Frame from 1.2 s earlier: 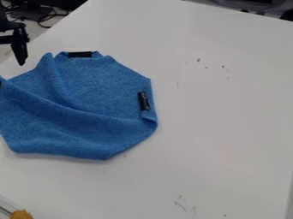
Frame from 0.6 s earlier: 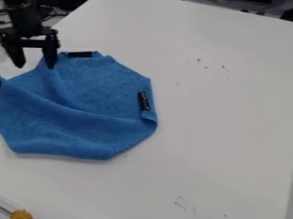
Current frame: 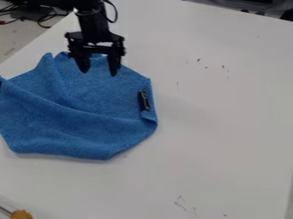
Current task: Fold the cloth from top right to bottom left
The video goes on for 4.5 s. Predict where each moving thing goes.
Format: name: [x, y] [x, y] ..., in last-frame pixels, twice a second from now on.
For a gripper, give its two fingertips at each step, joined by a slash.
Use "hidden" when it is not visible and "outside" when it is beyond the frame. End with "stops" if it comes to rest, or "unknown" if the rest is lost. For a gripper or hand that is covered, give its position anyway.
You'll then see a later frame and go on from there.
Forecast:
blue cloth: [77, 107] [77, 107] [77, 107] [77, 107] [78, 107] [77, 106] [74, 105] [66, 105] [58, 103] [51, 102]
black robot gripper: [85, 72]/[113, 75] [120, 87]/[151, 91] [123, 88]/[154, 93] [131, 93]/[152, 97] [138, 99]/[150, 101] [143, 100]/[147, 100] [135, 82]/[139, 83] [85, 78]/[88, 78] [48, 82]/[52, 82] [21, 87]/[26, 87]

